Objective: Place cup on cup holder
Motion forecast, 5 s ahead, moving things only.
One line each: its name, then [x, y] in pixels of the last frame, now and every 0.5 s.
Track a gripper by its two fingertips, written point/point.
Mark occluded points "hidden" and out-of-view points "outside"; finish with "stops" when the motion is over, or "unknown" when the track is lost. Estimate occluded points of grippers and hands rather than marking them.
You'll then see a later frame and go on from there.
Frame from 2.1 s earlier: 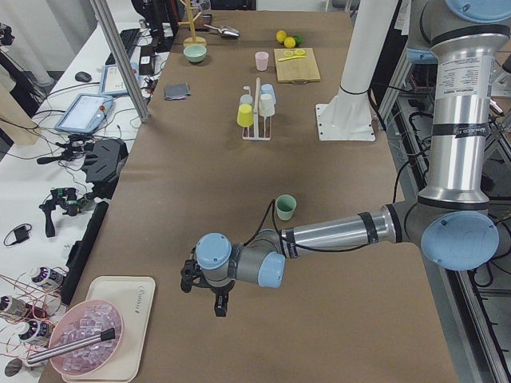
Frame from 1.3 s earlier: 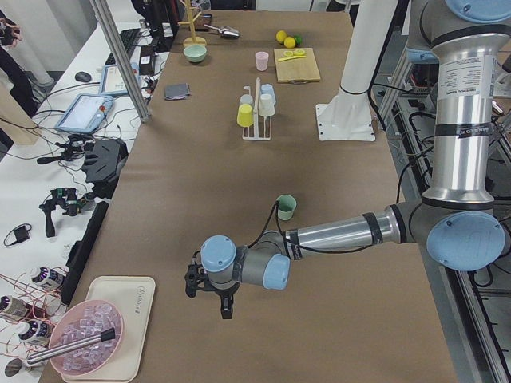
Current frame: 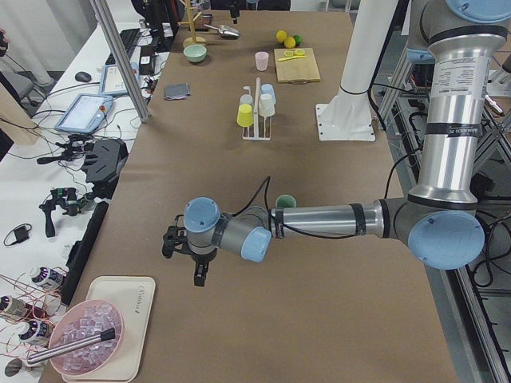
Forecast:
robot's left gripper: [198, 278]/[203, 251] [170, 252]/[175, 227] [152, 218]/[157, 196] [151, 194]/[155, 175] [168, 186]/[171, 171] [183, 187]/[187, 172] [194, 204]/[200, 187] [210, 208]/[215, 191] [223, 207]/[226, 191] [236, 209]/[239, 193] [244, 204]/[248, 187]
robot's right gripper: [234, 25]/[237, 18] [232, 39]/[234, 31] [235, 44]/[238, 36] [238, 51]/[239, 43] [242, 57]/[243, 49] [238, 57]/[239, 49] [241, 59]/[242, 51] [246, 63]/[247, 55] [249, 64]/[250, 56] [252, 66]/[252, 58] [255, 67]/[256, 59]

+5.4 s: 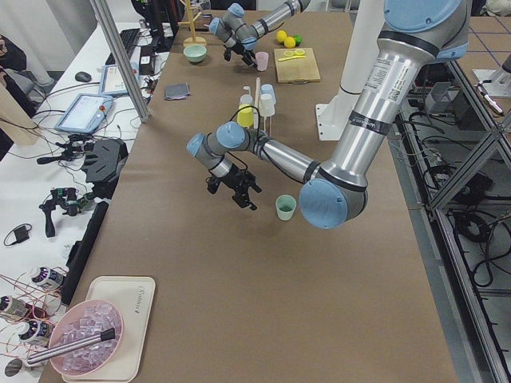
green cup: [286, 207] [286, 207] [286, 207] [286, 207] [286, 207] [286, 207] [286, 207] [285, 207] [283, 205] [278, 203] [247, 193]
pink cup: [262, 61] [262, 61] [262, 61] [262, 61] [262, 60] [259, 51] [255, 42] [254, 38] [253, 39] [252, 38] [252, 31]
robot's left gripper: [255, 209]/[260, 193] [263, 210]/[268, 194] [265, 214]/[270, 198] [268, 216]/[273, 200] [270, 218]/[275, 202] [274, 219]/[279, 203] [279, 221]/[284, 205] [283, 221]/[286, 209] [282, 218]/[286, 207] [275, 215]/[278, 203] [248, 207]/[250, 195]
robot's right gripper: [256, 66]/[256, 58] [257, 67]/[257, 59] [259, 68]/[259, 61] [260, 67]/[260, 61] [260, 67]/[260, 61] [253, 56]/[253, 51] [252, 44]/[252, 40] [252, 43]/[250, 41] [252, 43]/[249, 43] [250, 38]/[247, 39] [250, 31]/[245, 34]

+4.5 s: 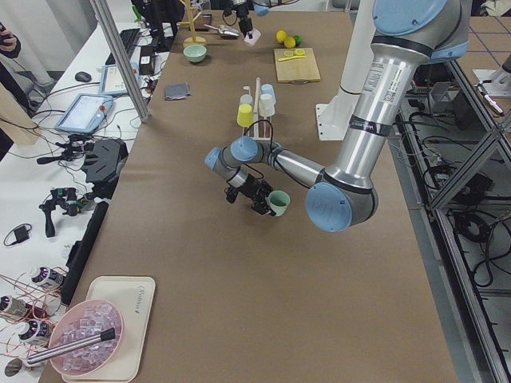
green cup: [278, 203] [247, 193] [218, 185] [193, 176] [165, 154] [173, 123] [180, 92] [188, 60] [212, 67] [225, 73] [235, 78]
pink cup: [252, 37] [252, 31] [253, 26] [254, 23] [254, 20] [248, 19] [243, 17] [238, 16] [239, 23] [239, 30] [239, 36]
robot's left gripper: [275, 215]/[278, 203] [247, 207]/[250, 194] [208, 198]/[211, 185] [183, 189]/[185, 175] [154, 165]/[156, 151] [144, 134]/[147, 118] [161, 91]/[165, 74] [179, 69]/[184, 51] [205, 76]/[209, 59] [228, 79]/[232, 63] [238, 76]/[243, 61]
robot's right gripper: [250, 38]/[247, 39] [250, 30]/[245, 34] [252, 24]/[247, 30] [253, 19]/[247, 27] [254, 14]/[247, 24] [250, 8]/[242, 19] [244, 3]/[234, 13] [241, 6]/[231, 15] [242, 14]/[233, 23] [240, 19]/[230, 28] [239, 22]/[229, 30]

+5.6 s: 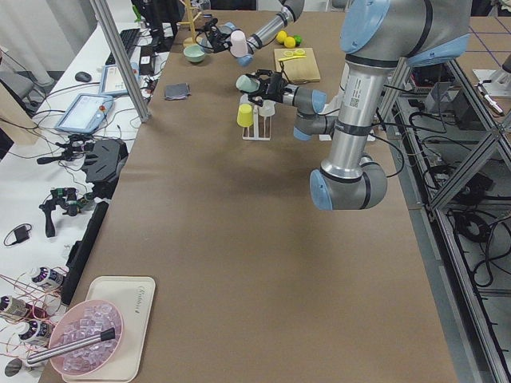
green cup: [248, 84] [254, 88] [259, 91] [262, 93] [261, 96] [260, 99] [260, 100] [260, 105] [261, 111] [262, 118] [262, 120]
pink cup: [239, 43] [243, 51] [245, 56] [244, 55] [242, 59] [240, 63] [242, 68] [243, 70] stops
robot's left gripper: [240, 91]/[245, 76] [245, 96]/[249, 81] [253, 98]/[257, 84] [255, 100]/[259, 86] [254, 103]/[258, 89] [253, 106]/[257, 92] [253, 107]/[257, 93] [252, 109]/[256, 95] [249, 110]/[253, 94] [249, 112]/[254, 93] [241, 106]/[246, 86]
robot's right gripper: [242, 34]/[232, 43] [249, 45]/[239, 54] [250, 47]/[239, 54] [248, 46]/[237, 52] [247, 48]/[235, 54] [244, 54]/[233, 60] [247, 60]/[235, 67] [249, 63]/[238, 70] stops

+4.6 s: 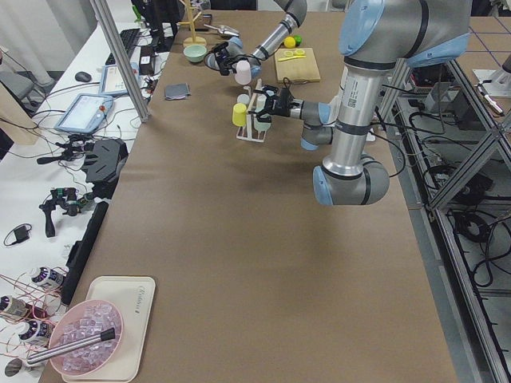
pink cup: [244, 73] [245, 74] [246, 75] [245, 85] [244, 93] stops
robot's left gripper: [248, 112]/[253, 92] [238, 102]/[244, 82] [225, 99]/[233, 78] [215, 104]/[222, 83] [206, 121]/[214, 102] [203, 141]/[210, 123] [199, 153]/[207, 136] [195, 167]/[203, 150] [192, 184]/[201, 167] [197, 204]/[205, 185] [206, 226]/[212, 206]
robot's right gripper: [248, 64]/[237, 70] [249, 65]/[238, 72] [251, 68]/[240, 74] [252, 69]/[241, 75] [252, 66]/[237, 76] [248, 57]/[233, 67] [251, 39]/[238, 53] [258, 30]/[248, 46] [262, 23]/[254, 39] [257, 26]/[252, 38] [256, 28]/[255, 37]

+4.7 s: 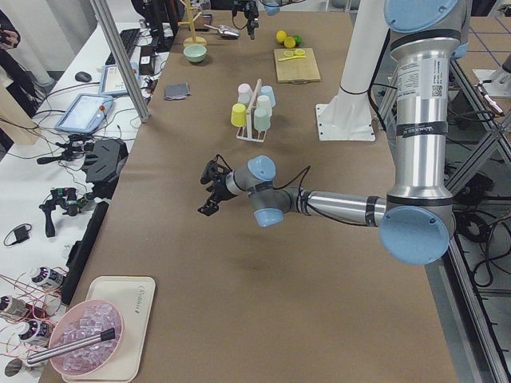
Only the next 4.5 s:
robot's left gripper: [199, 211]/[207, 192] [208, 233]/[213, 212] [209, 250]/[212, 227] [209, 268]/[214, 244] [212, 277]/[218, 252] [221, 287]/[227, 260] [231, 294]/[237, 266] [231, 305]/[237, 277] [217, 294]/[222, 266] [211, 284]/[218, 257]
robot's right gripper: [256, 27]/[252, 38] [256, 28]/[257, 36] [258, 28]/[262, 32] [258, 26]/[261, 26] [260, 26]/[261, 24] [259, 23]/[260, 19] [255, 20]/[256, 14] [252, 15]/[254, 9] [251, 10]/[253, 5] [251, 9]/[253, 4]

